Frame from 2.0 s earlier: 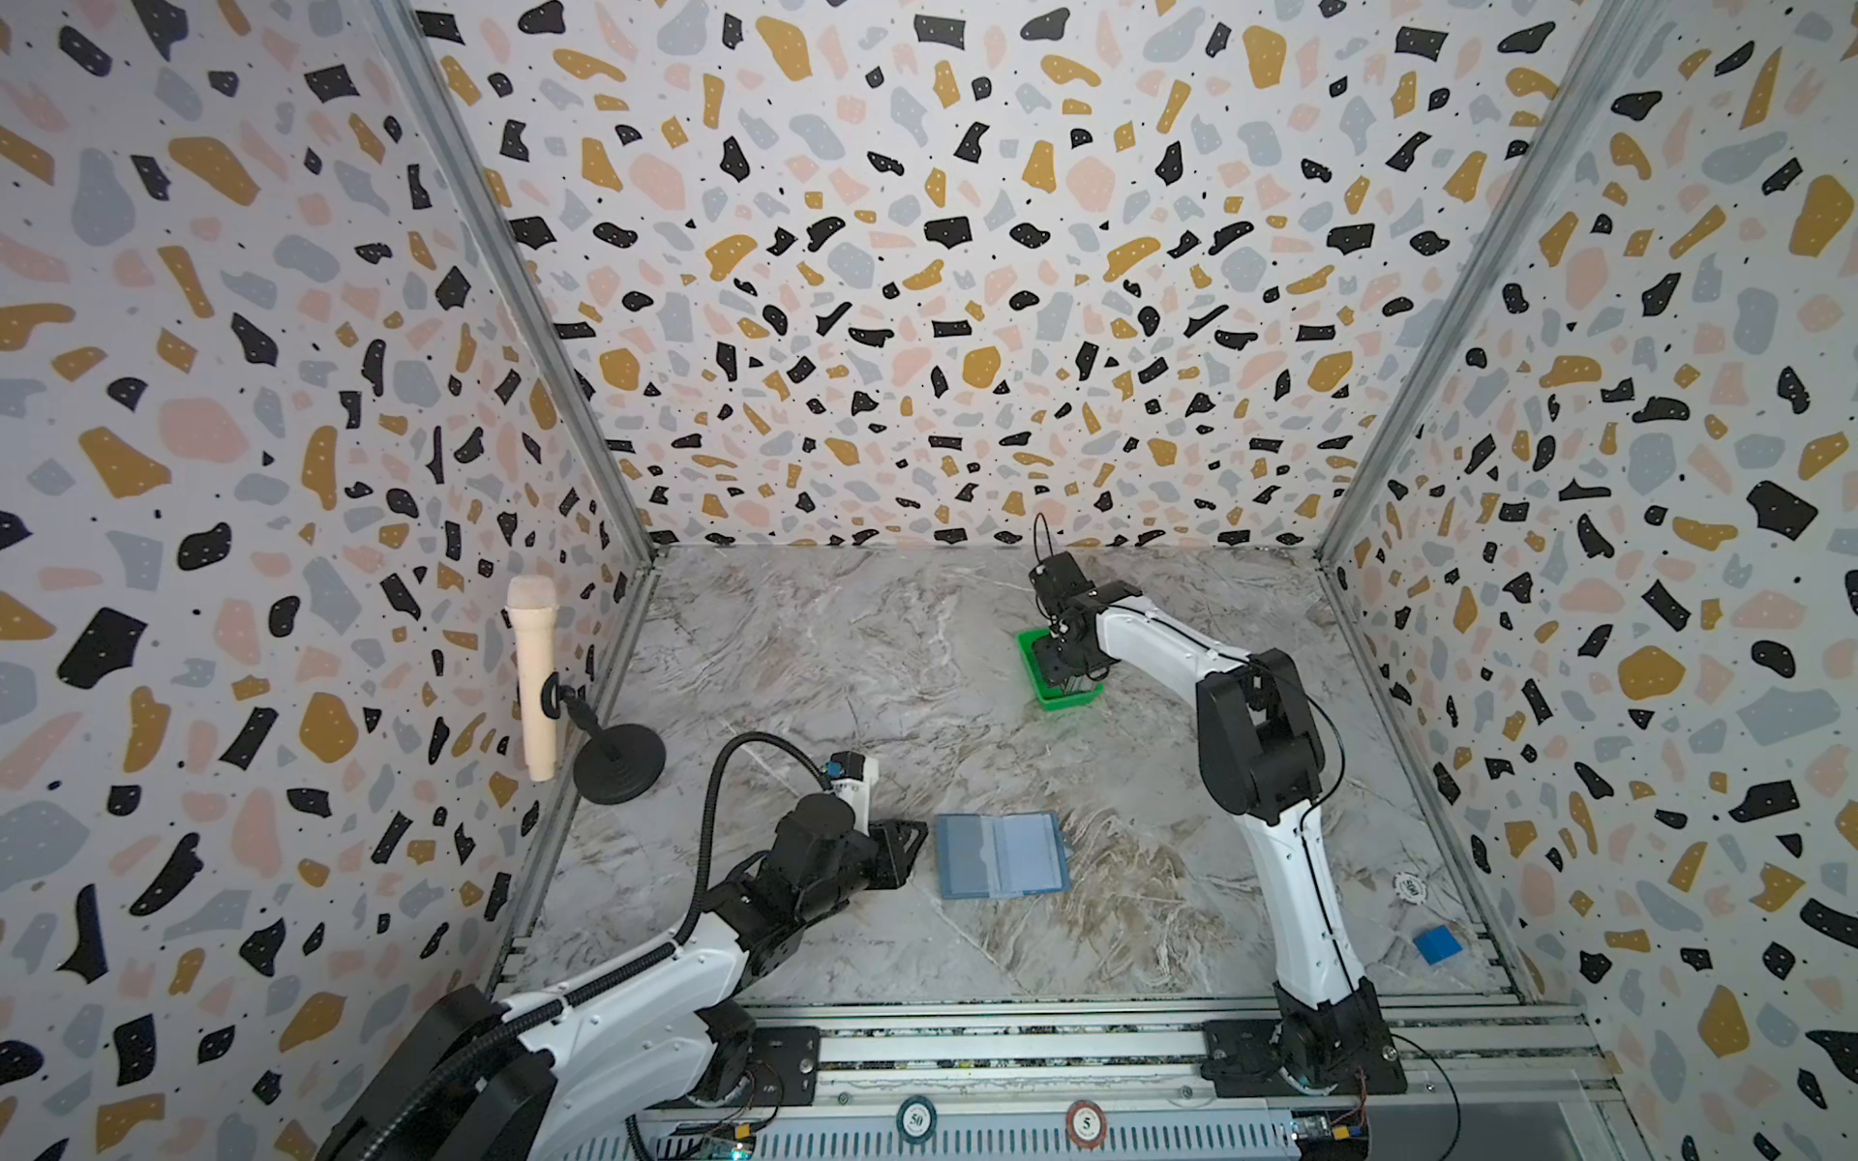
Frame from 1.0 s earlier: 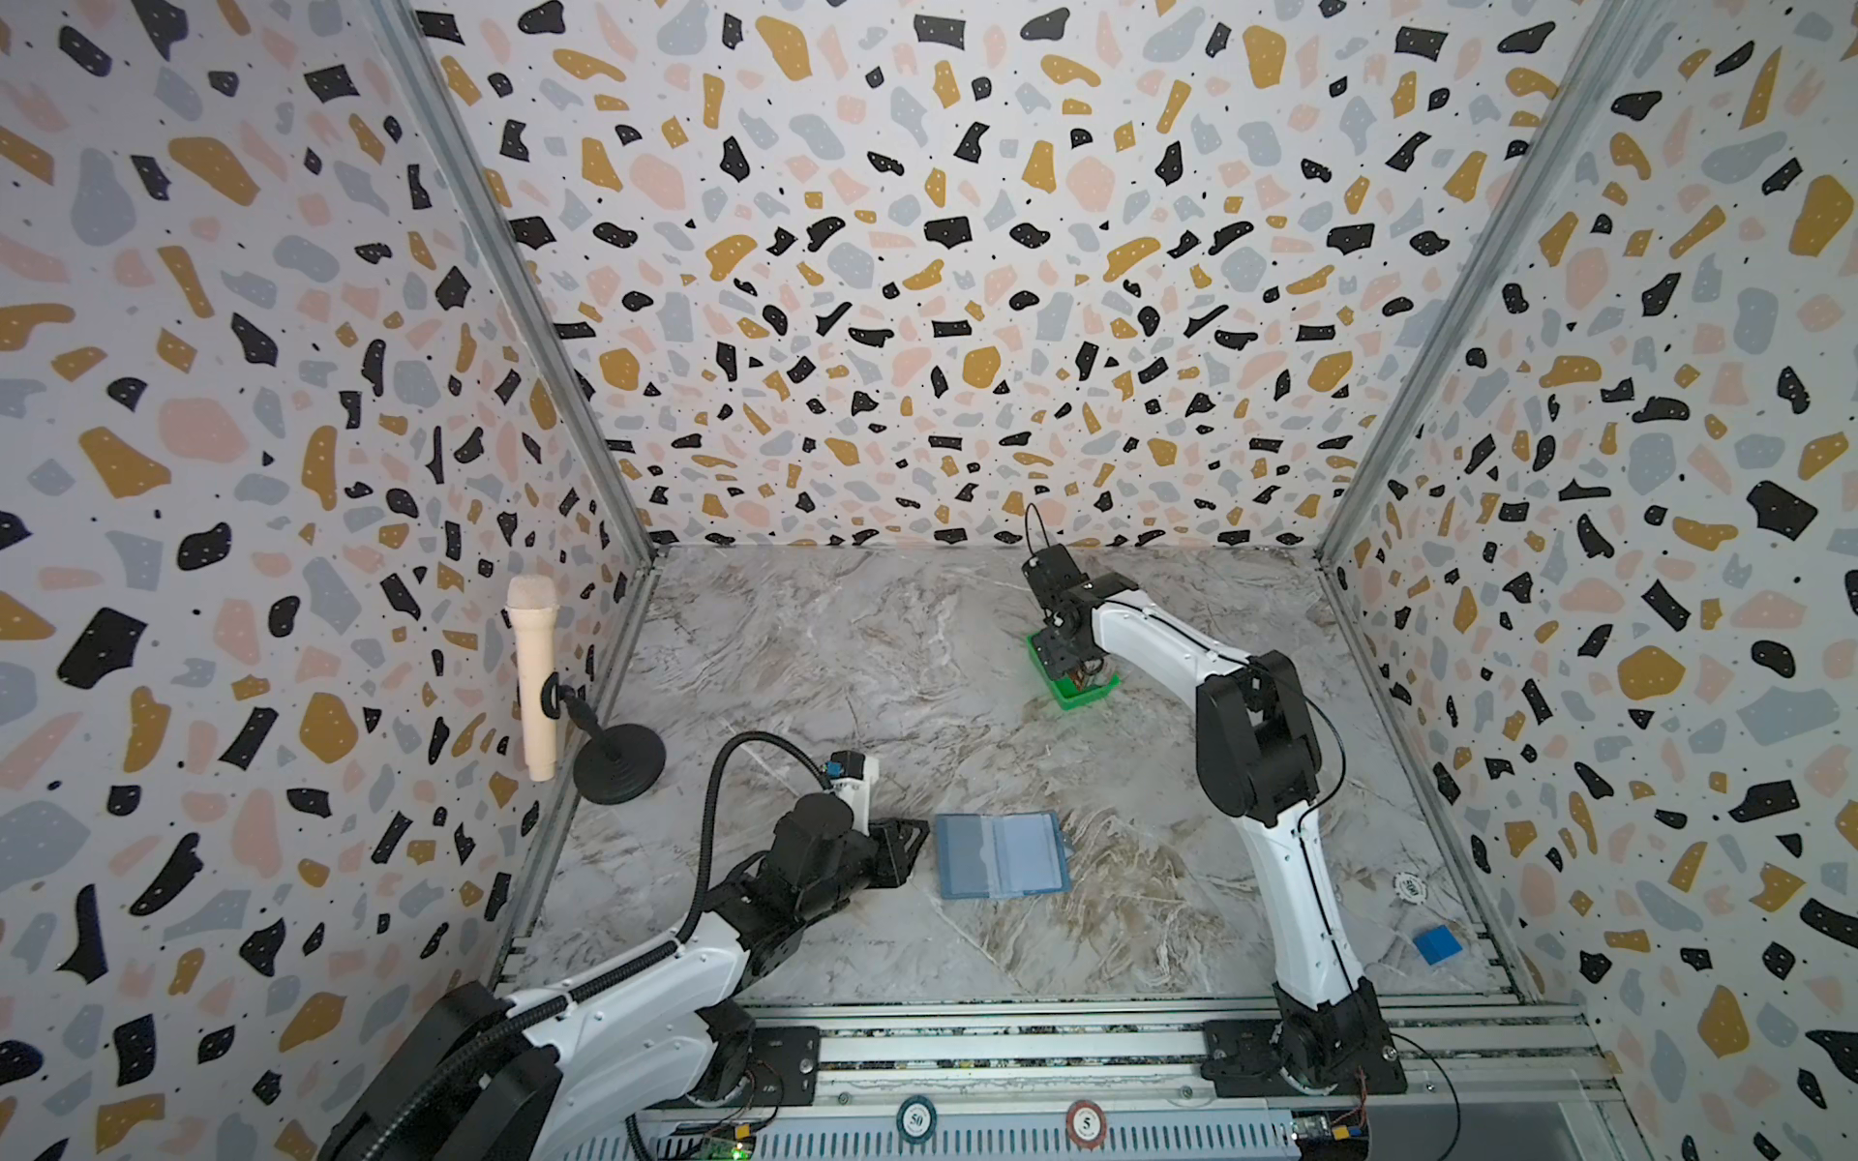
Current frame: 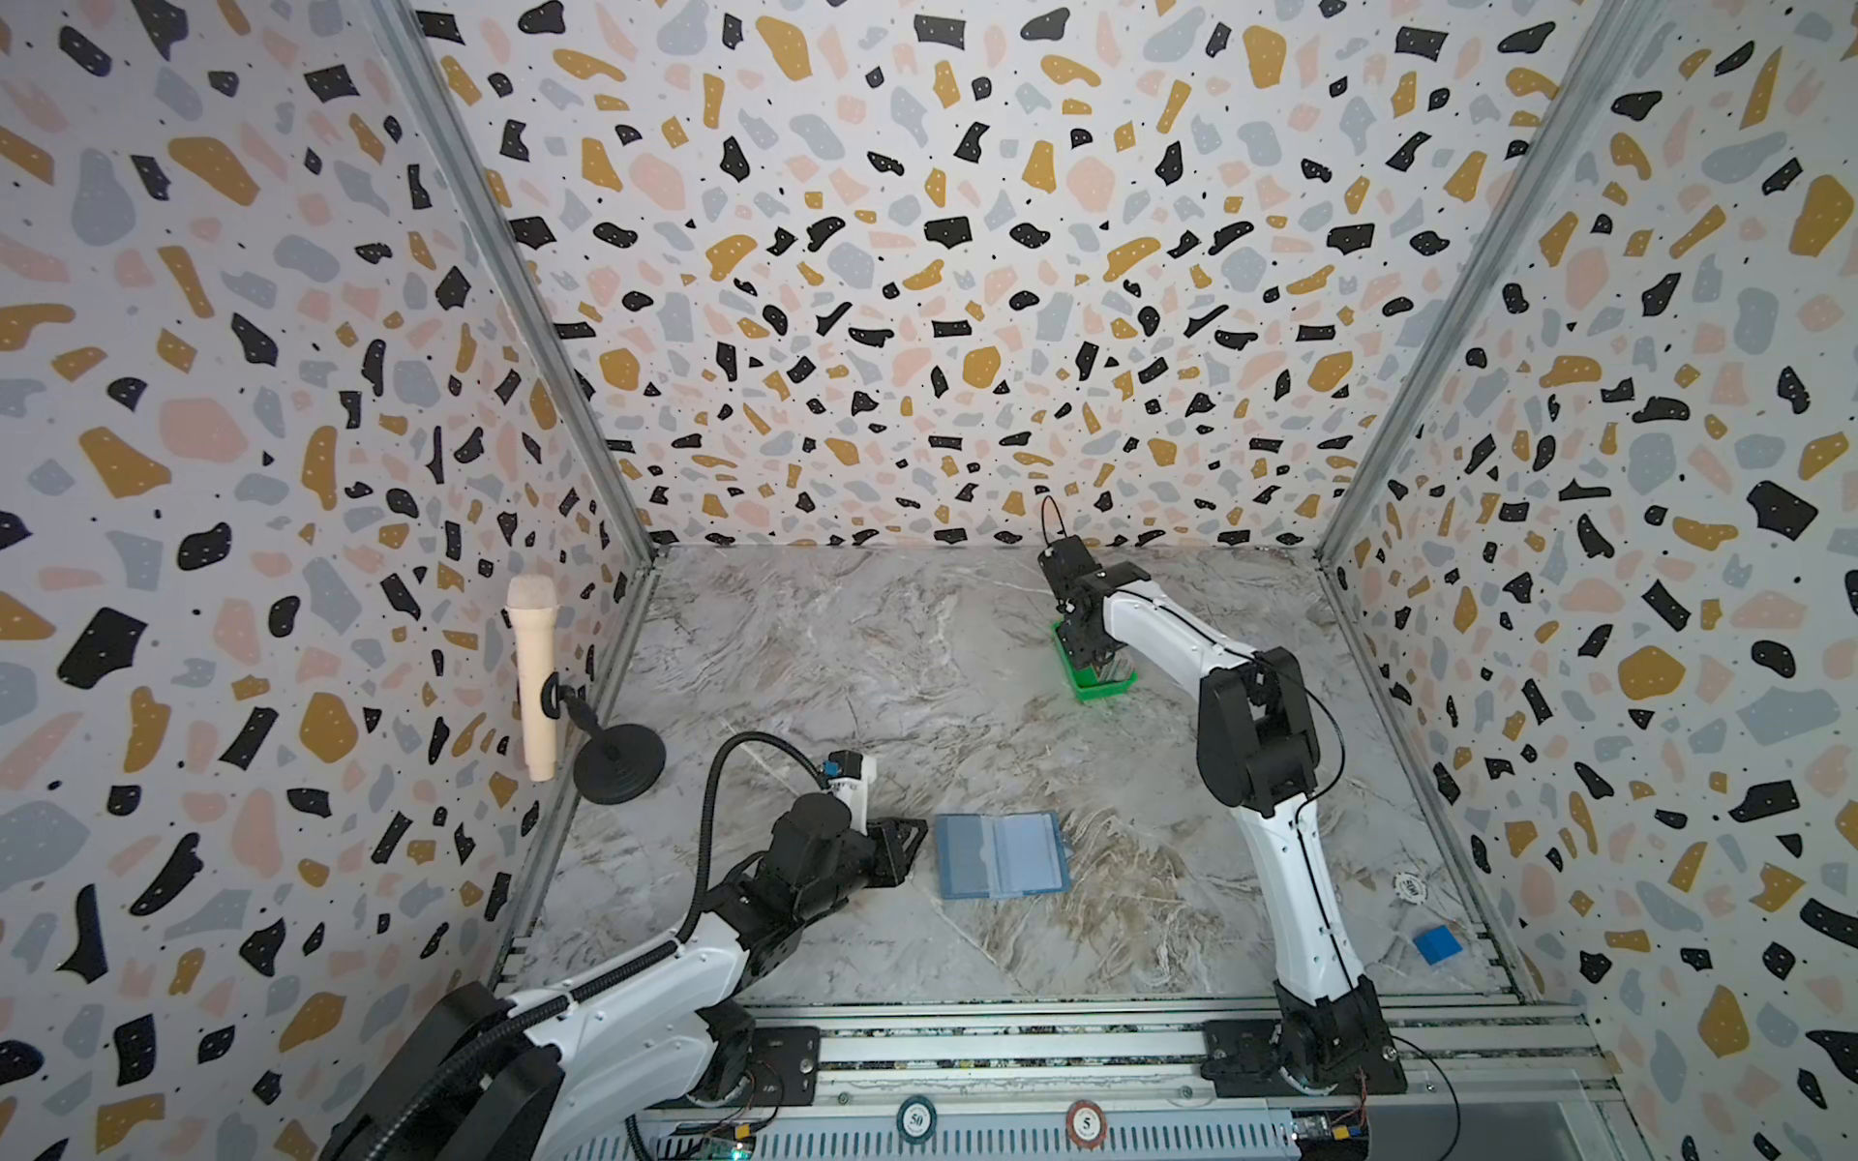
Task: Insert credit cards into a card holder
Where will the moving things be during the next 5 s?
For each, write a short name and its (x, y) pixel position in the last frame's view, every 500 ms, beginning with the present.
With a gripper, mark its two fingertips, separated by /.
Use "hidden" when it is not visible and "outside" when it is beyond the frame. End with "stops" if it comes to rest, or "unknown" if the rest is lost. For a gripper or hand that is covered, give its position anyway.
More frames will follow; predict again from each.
robot's left gripper: (909, 828)/(925, 827) (908, 829)/(923, 827) (907, 827)/(923, 826) (907, 827)/(923, 825) (905, 830)/(921, 829) (905, 830)/(921, 828) (905, 829)/(921, 827) (907, 824)/(926, 822) (938, 775)/(957, 772) (962, 749)/(968, 747) (968, 751)/(968, 751)
robot's right gripper: (1091, 647)/(1138, 624) (1105, 646)/(1138, 629) (1108, 644)/(1135, 630) (1110, 641)/(1132, 630) (1112, 637)/(1125, 630) (1114, 634)/(1120, 631) (1114, 628)/(1115, 628) (1086, 588)/(1087, 588) (1028, 706)/(1029, 705) (995, 742)/(996, 741) (992, 765)/(1001, 756)

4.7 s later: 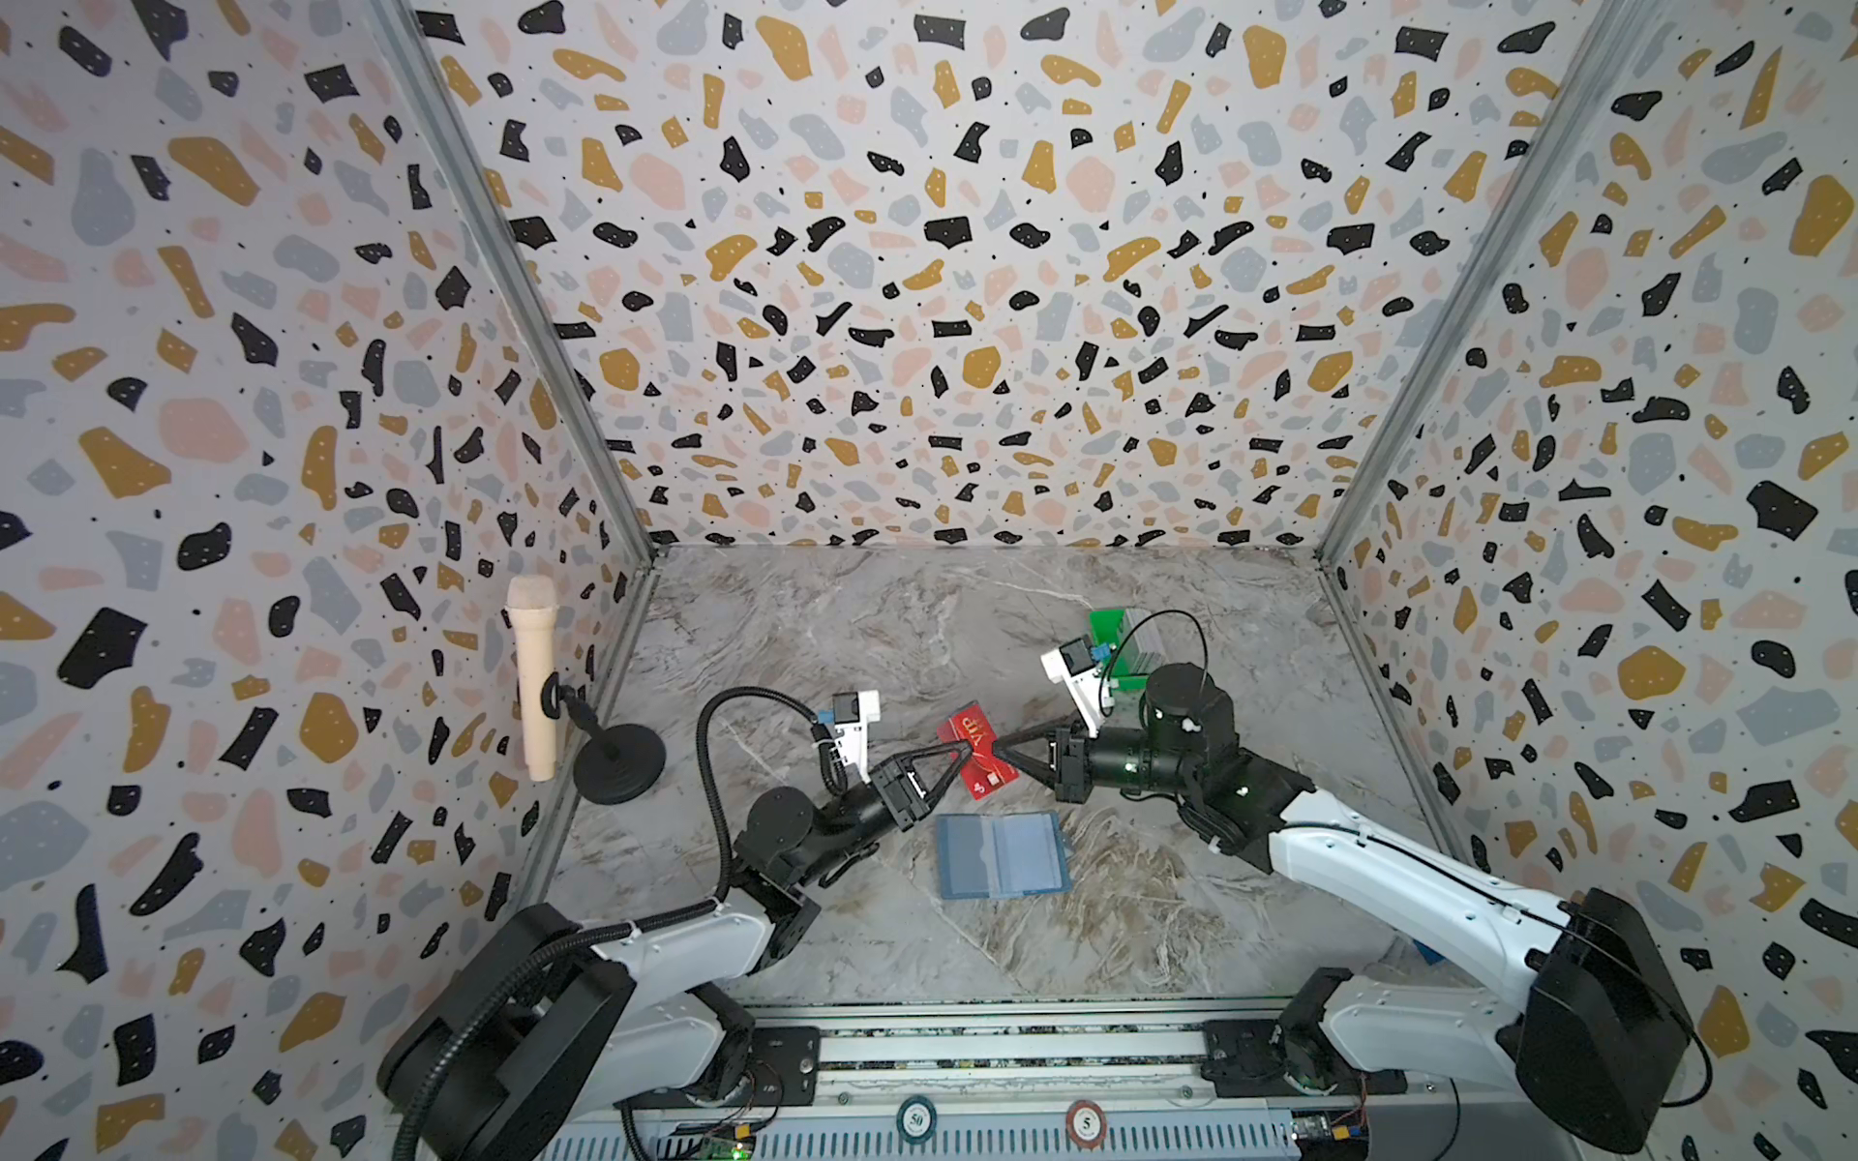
red credit card: (978, 752) (980, 766) (985, 781) (989, 785) (1010, 799) (1011, 825) (1013, 828) (1016, 824) (1018, 824) (1018, 822) (1010, 810)
robot's left gripper: (967, 746)/(968, 746) (970, 760)/(970, 760) (978, 775)/(978, 776) (979, 778)/(979, 778) (950, 755)/(958, 759) (968, 756)/(979, 767) (973, 761)/(981, 771) (971, 769)/(978, 778) (974, 772)/(980, 779) stops
robot's right gripper: (992, 750)/(993, 749) (1012, 763)/(1023, 751) (1018, 772)/(1025, 756) (993, 794)/(996, 781) (1018, 806)/(1018, 805) (1015, 837)/(1015, 836) (1015, 839)/(1014, 837) (1020, 834)/(1020, 833) (1020, 834)/(1020, 833) (1022, 834)/(1022, 833) (1013, 817)/(1012, 816)

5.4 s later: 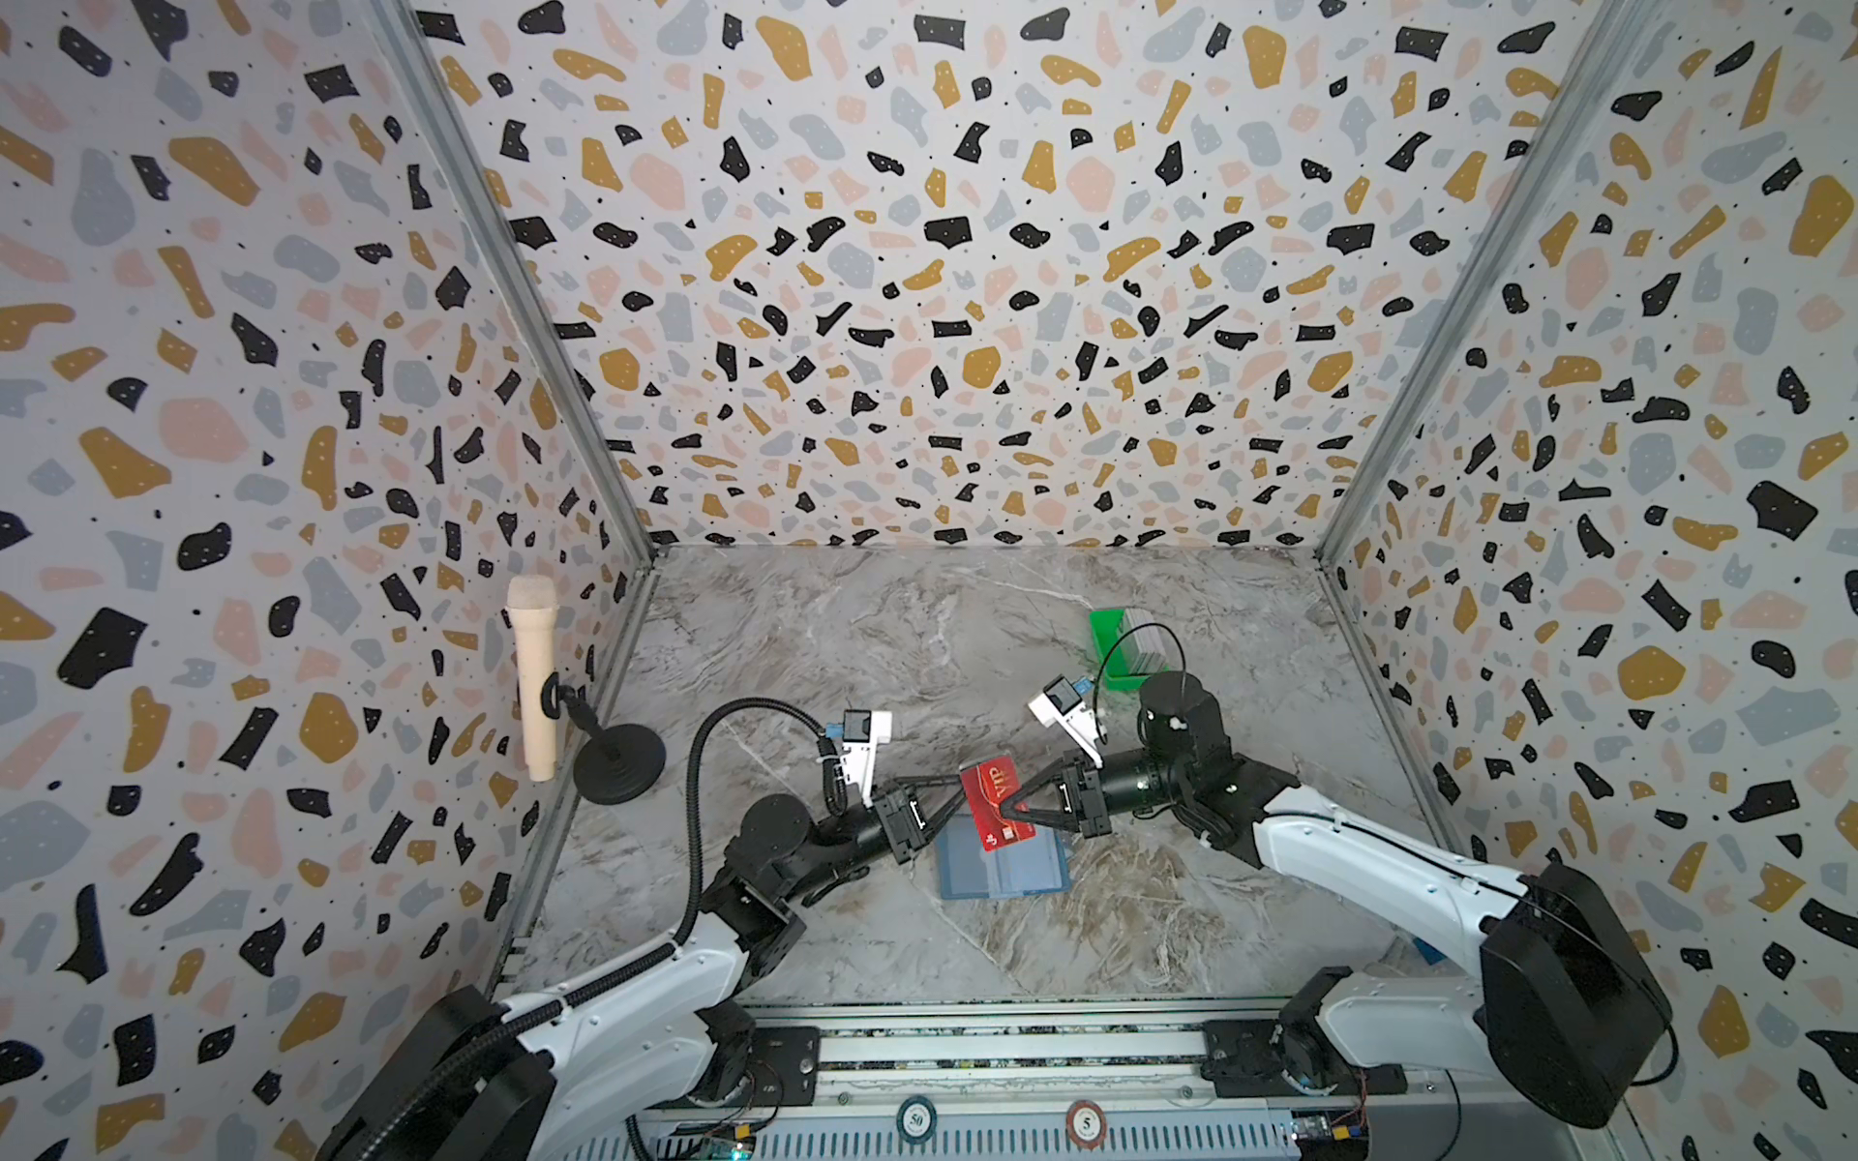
red credit card: (996, 801) (1025, 879) (1035, 931) stops
black credit card: hidden (981, 781) (976, 778) (975, 791) (968, 814) (950, 840) (945, 841) (927, 818) (949, 818) (982, 828) (989, 830)
robot's left gripper: (973, 780)/(973, 780) (956, 767)/(957, 767) (949, 766)/(950, 766) (965, 776)/(965, 776) (945, 805)/(945, 805) (937, 823)/(938, 823) (931, 831)/(932, 831) (903, 806)/(903, 806) (934, 803)/(934, 803) (960, 808)/(960, 808) (964, 810)/(964, 810)
robot's right gripper: (1001, 806)/(1002, 805) (1000, 784)/(1001, 783) (1019, 776)/(1032, 773) (1020, 794)/(1034, 781) (1031, 885)/(1051, 870) (1035, 922)/(1057, 909) (1020, 924)/(1042, 908) (974, 941)/(1028, 895) (990, 856)/(1027, 821) (1003, 834)/(1013, 817) (1000, 835)/(1002, 827)

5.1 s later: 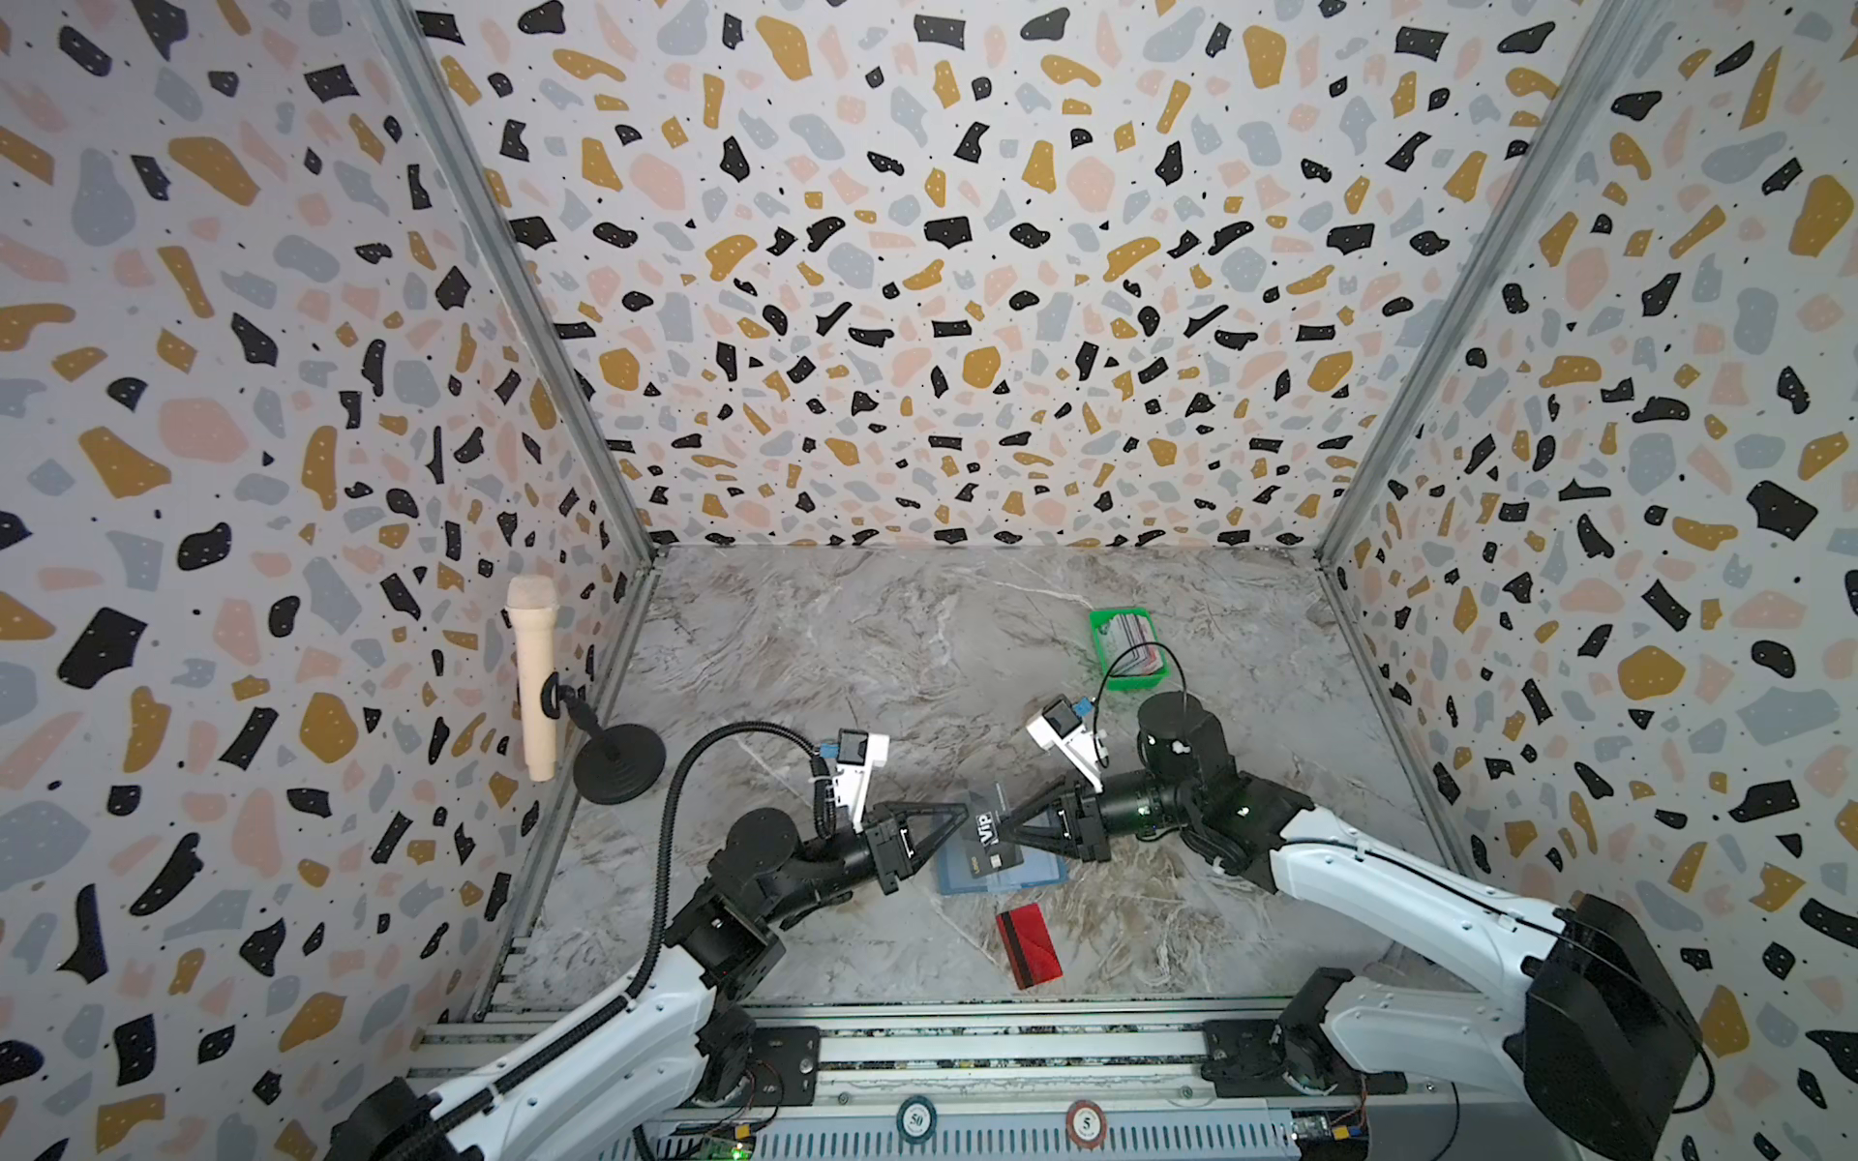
robot's left gripper: (965, 811)/(965, 811) (940, 808)/(953, 807) (935, 846)/(938, 845) (938, 854)/(939, 854) stops
robot's right gripper: (1000, 833)/(1001, 828) (1011, 837)/(1011, 836) (1019, 834)/(1020, 834) (1019, 830)/(1020, 830) (1016, 828)/(1017, 828) (1013, 832)/(1014, 833) (1008, 844)/(1009, 844) (1005, 859)/(1006, 859) (1000, 858)/(1001, 858) (994, 858)/(995, 858) (977, 861)/(978, 861)

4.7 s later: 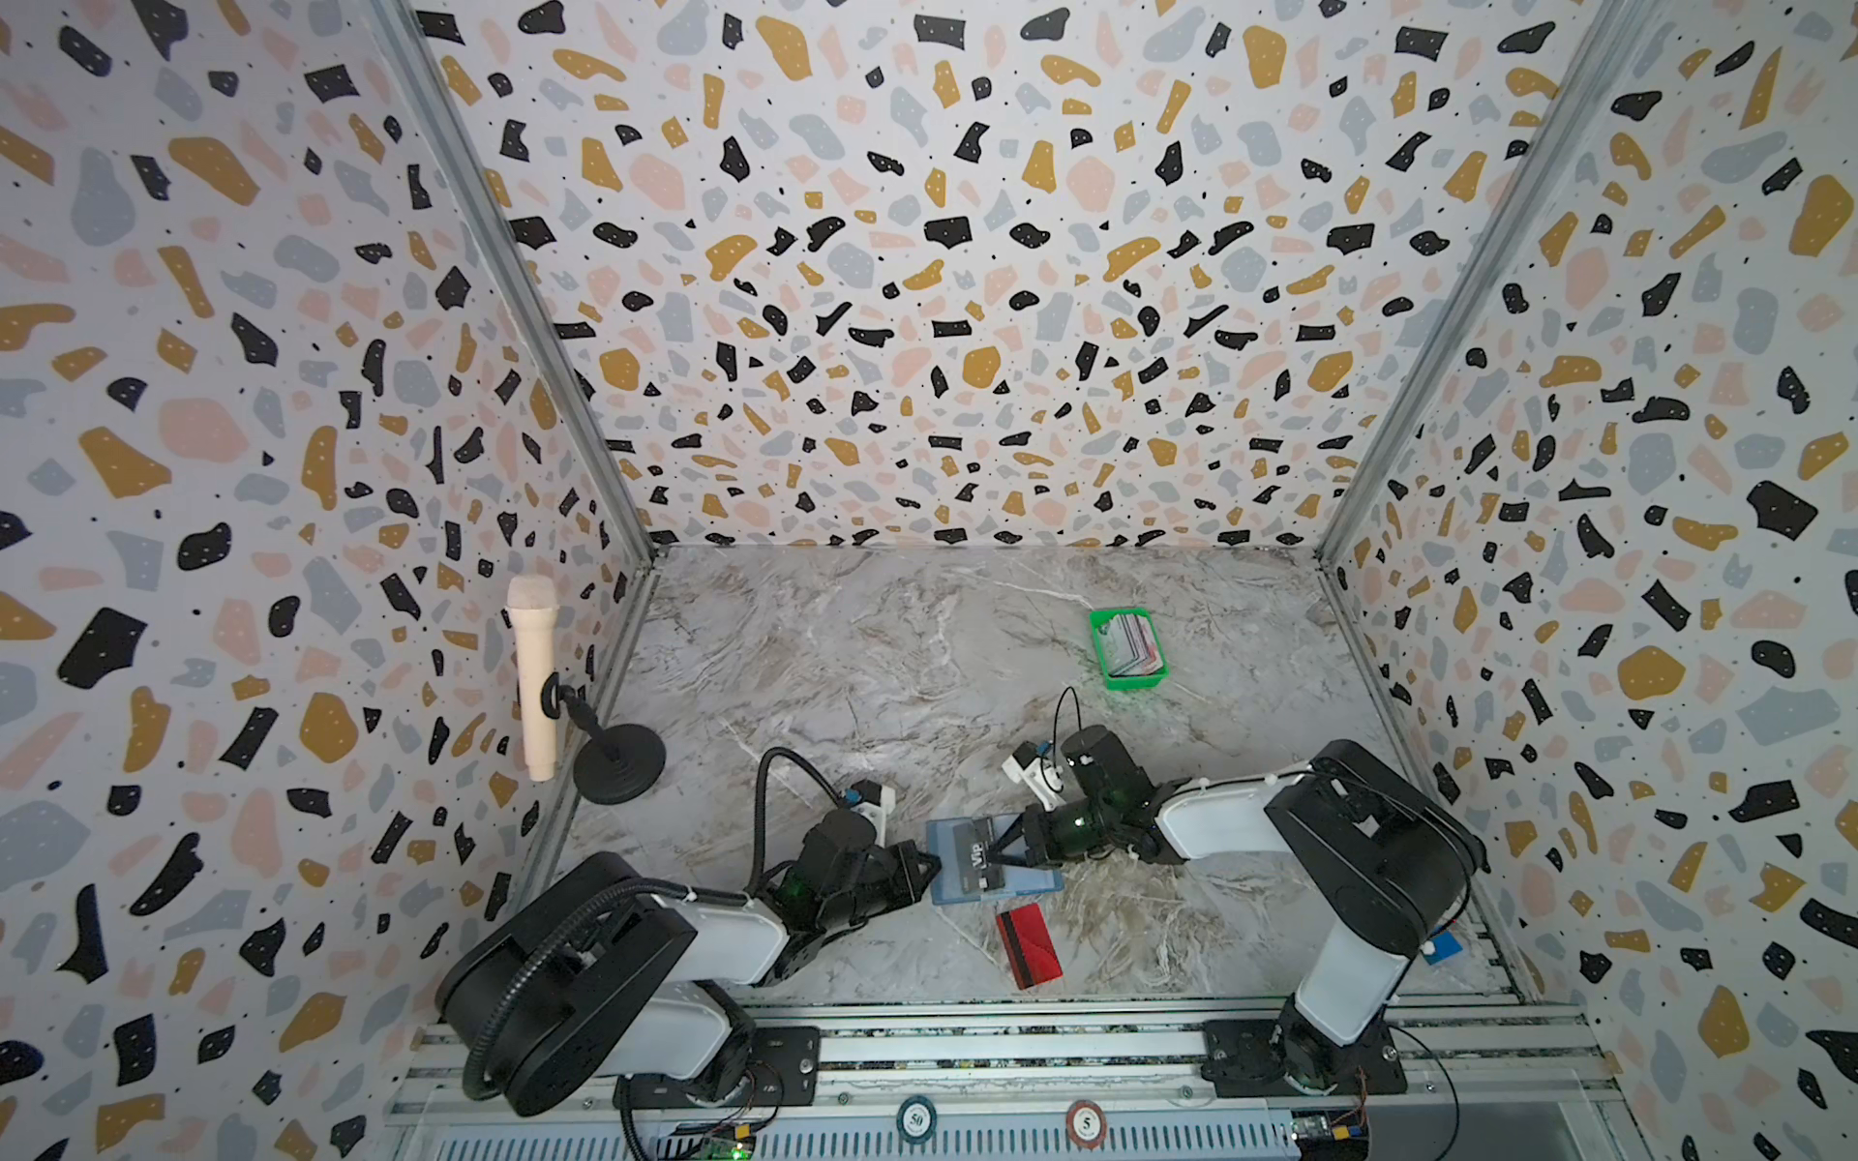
robot's left gripper: (938, 866)/(939, 866) (938, 866)/(939, 866) (937, 867)/(938, 867) (935, 869)/(936, 868) (938, 867)/(939, 867) (931, 864)/(932, 864) (931, 854)/(940, 853) (1027, 904)/(1027, 904) (1027, 921)/(1027, 921) (1008, 835)/(1009, 835) (973, 834)/(973, 834)
robot's right gripper: (989, 858)/(990, 858) (973, 861)/(982, 861) (1000, 845)/(1005, 844) (992, 846)/(992, 845) (980, 861)/(981, 861) (984, 840)/(1002, 830) (1031, 908)/(1055, 893) (1050, 975)/(1076, 951) (1058, 976)/(1085, 953) (1027, 880)/(1056, 865) (1013, 843)/(1043, 829)

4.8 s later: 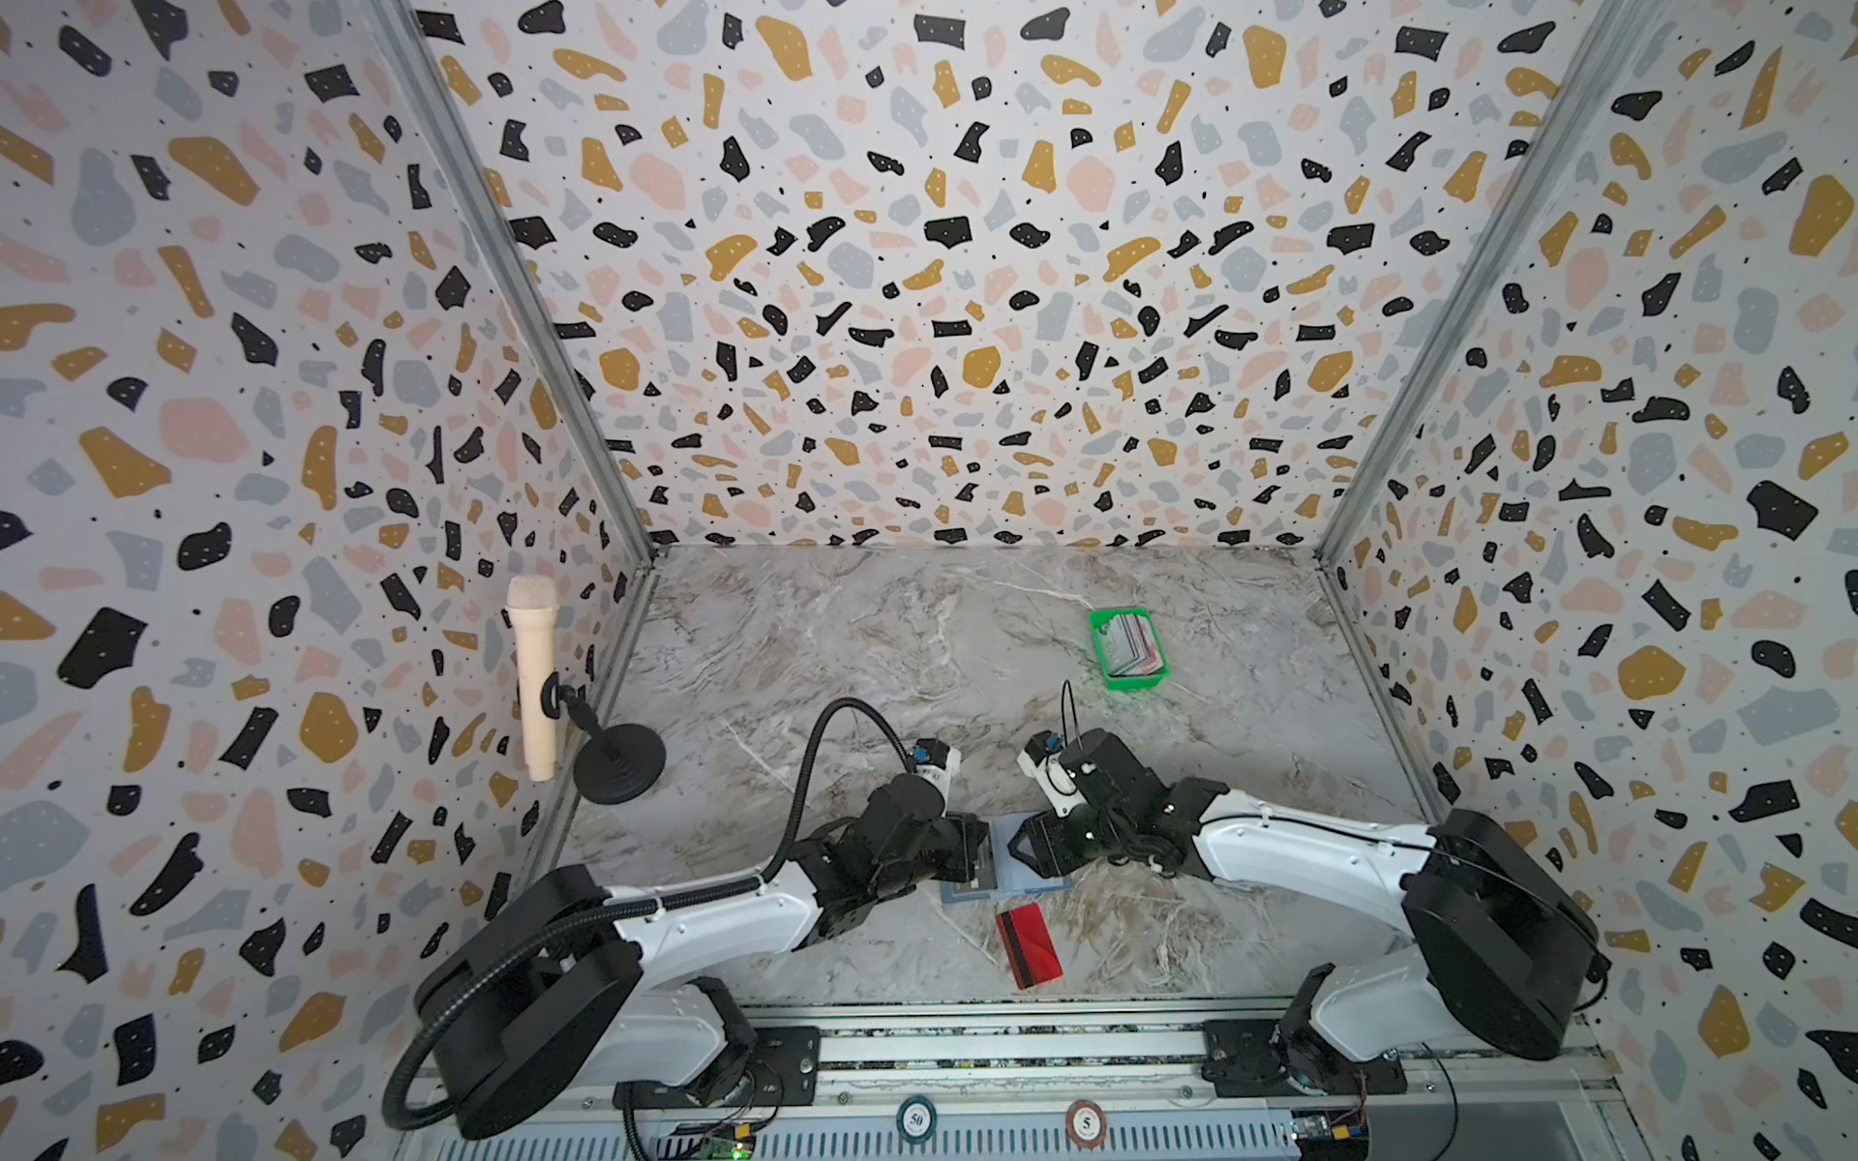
robot's left gripper: (983, 830)/(984, 830) (967, 844)/(968, 844) (972, 845)/(972, 845) (972, 852)/(973, 852) (974, 855)/(975, 855) (961, 843)/(962, 843) (961, 834)/(961, 834) (949, 854)/(949, 854) (954, 854)/(955, 854) stops

